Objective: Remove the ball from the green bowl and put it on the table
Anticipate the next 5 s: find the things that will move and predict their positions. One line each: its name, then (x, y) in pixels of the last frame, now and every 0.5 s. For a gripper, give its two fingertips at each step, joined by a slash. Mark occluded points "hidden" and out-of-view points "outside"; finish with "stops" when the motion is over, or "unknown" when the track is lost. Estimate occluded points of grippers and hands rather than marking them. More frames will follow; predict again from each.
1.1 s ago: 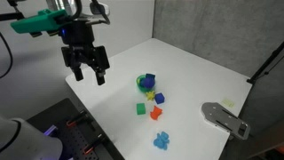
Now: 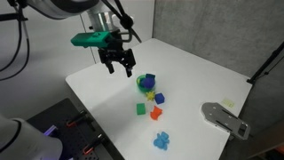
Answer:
purple spiky ball: (149, 83) (149, 83) (149, 83) (149, 83) (149, 83) (149, 83) (151, 81) (154, 79) (163, 90) (171, 108) (180, 125)
gripper: (129, 77)/(113, 74) (145, 74)/(131, 68) (155, 74)/(144, 68) (155, 77)/(146, 70) (155, 82)/(147, 75) (154, 84)/(146, 77) (153, 85)/(147, 79) (156, 79)/(150, 74) (168, 91)/(160, 86) (179, 113)/(170, 107) (182, 119)/(171, 112)

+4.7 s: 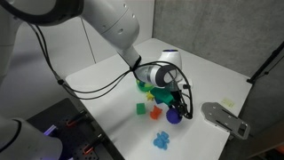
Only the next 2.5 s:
purple spiky ball: (174, 116) (185, 133) (197, 149) (204, 146) (206, 133) (205, 125)
gripper: (180, 118)/(172, 112) (182, 116)/(170, 109) (174, 100)/(162, 95) (159, 84)/(146, 80) (139, 70)/(126, 65) (123, 58)/(109, 51)

